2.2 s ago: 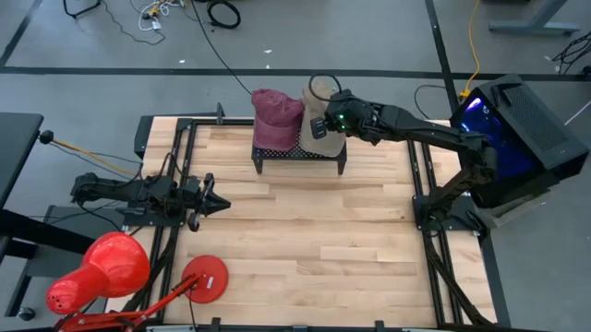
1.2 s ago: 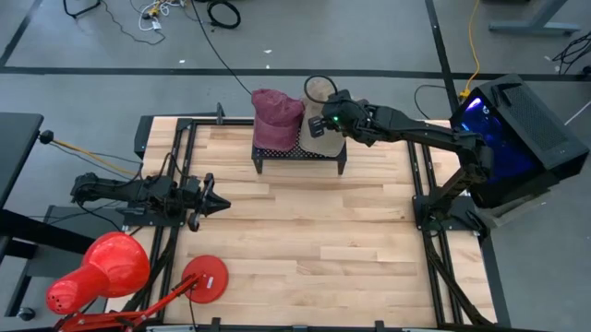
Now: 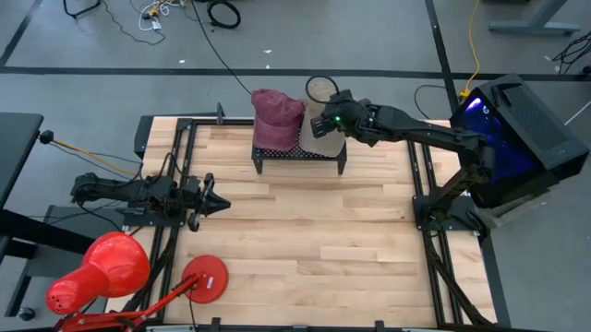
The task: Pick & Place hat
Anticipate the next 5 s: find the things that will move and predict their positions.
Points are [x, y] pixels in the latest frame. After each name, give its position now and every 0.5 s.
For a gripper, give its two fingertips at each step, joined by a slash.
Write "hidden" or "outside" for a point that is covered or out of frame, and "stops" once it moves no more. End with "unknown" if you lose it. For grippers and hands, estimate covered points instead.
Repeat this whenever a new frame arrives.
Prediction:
robot's right gripper: [323, 114]/[335, 110] [326, 110]/[341, 101] [328, 115]/[337, 106] [305, 151]/[307, 148] [301, 186]/[301, 186] [321, 205]/[321, 205] [341, 203]/[341, 203] [355, 190]/[355, 190] [361, 188]/[361, 188] [366, 183]/[366, 183] [370, 188]/[370, 188]

